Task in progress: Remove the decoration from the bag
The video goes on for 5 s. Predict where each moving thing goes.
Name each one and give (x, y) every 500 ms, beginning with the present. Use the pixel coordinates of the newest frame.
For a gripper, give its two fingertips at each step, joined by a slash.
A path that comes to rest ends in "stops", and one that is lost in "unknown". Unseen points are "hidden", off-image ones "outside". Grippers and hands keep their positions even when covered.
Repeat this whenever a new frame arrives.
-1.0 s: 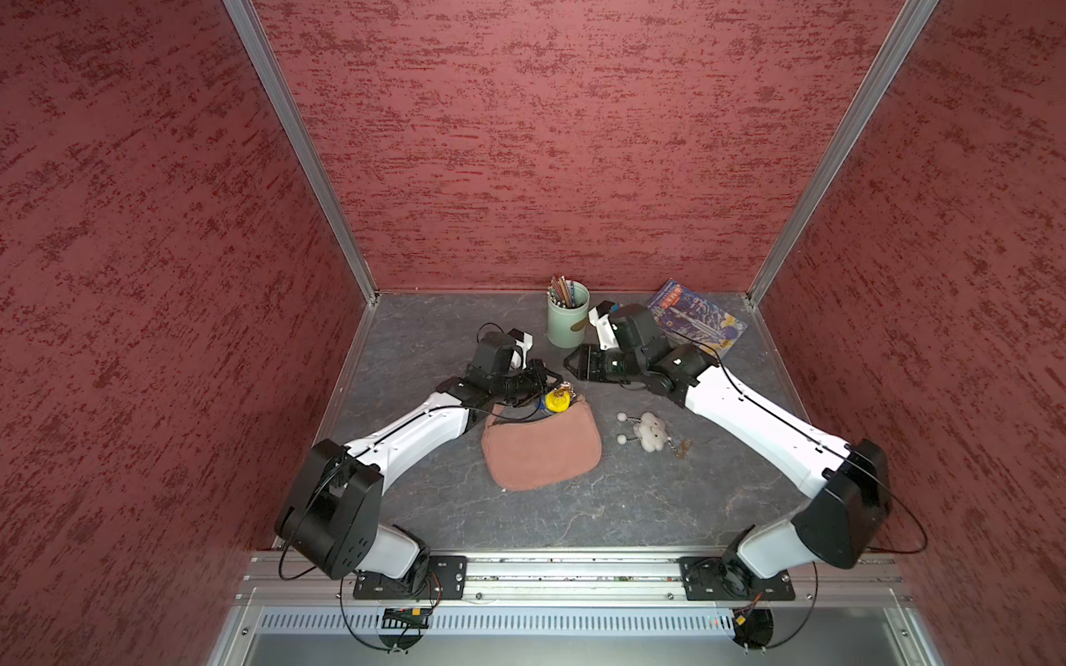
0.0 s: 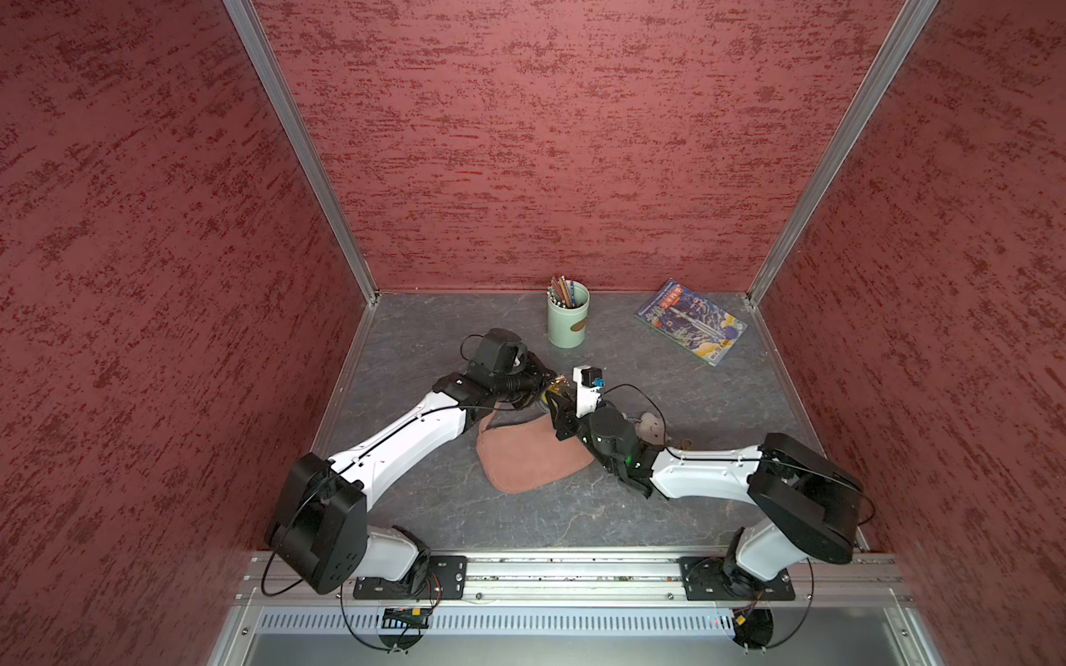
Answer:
pink handbag: (536, 448) (536, 448) (536, 448) (536, 448) (538, 449) (541, 452) (543, 449) (542, 445) (537, 437) (523, 437) (509, 450)
gray plush charm with yellow and blue outfit: (551, 398) (550, 400) (550, 400) (551, 400) (553, 400) (555, 401) (558, 398) (558, 400) (563, 398) (572, 397) (576, 419)
robot's left gripper: (554, 377)/(556, 376) (555, 380)/(556, 378) (556, 380)/(557, 378) (555, 380)/(557, 378) (556, 379)/(557, 378) (560, 375)/(563, 372) (563, 371)/(565, 369) (558, 364)/(561, 362) (547, 361)/(551, 359) (530, 377)/(533, 375) (507, 394)/(511, 391)
robot's right gripper: (548, 392)/(561, 389) (550, 393)/(562, 390) (551, 391)/(561, 387) (554, 390)/(560, 388) (557, 391)/(561, 390) (560, 392)/(564, 392) (565, 386)/(568, 386) (568, 385)/(570, 385) (571, 379)/(574, 379) (589, 375)/(592, 375) (589, 413)/(591, 413)

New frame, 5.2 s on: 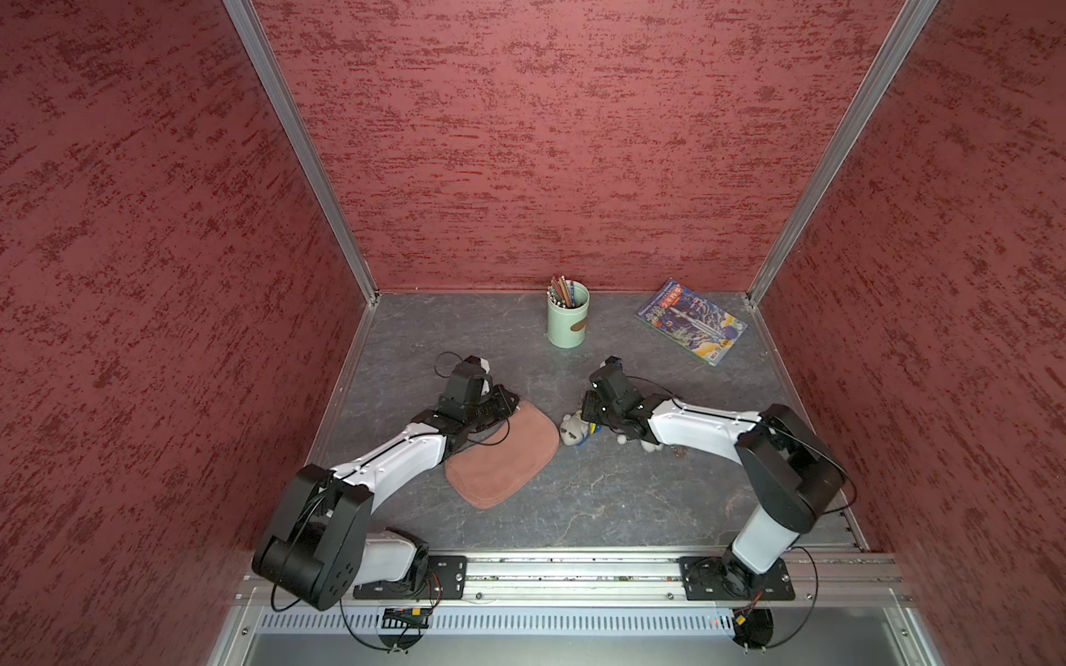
white fluffy keychain toy: (650, 433) (650, 433) (650, 433) (650, 433) (648, 429) (640, 413) stops
robot's left gripper: (515, 401)/(519, 399) (537, 404)/(541, 402) (547, 392)/(553, 390) (526, 404)/(545, 398) (564, 408)/(583, 405) (495, 425)/(514, 417) (458, 470)/(477, 459) (446, 435)/(465, 422) (429, 398)/(460, 390) (404, 387)/(440, 379) (421, 374)/(459, 374)
robot's right gripper: (587, 405)/(589, 406) (576, 389)/(586, 391) (587, 377)/(606, 380) (638, 418)/(661, 424) (637, 438)/(660, 446) (622, 419)/(650, 420) (560, 448)/(577, 452) (547, 454)/(569, 461) (632, 394)/(670, 396) (692, 382)/(735, 388) (685, 369)/(726, 374)

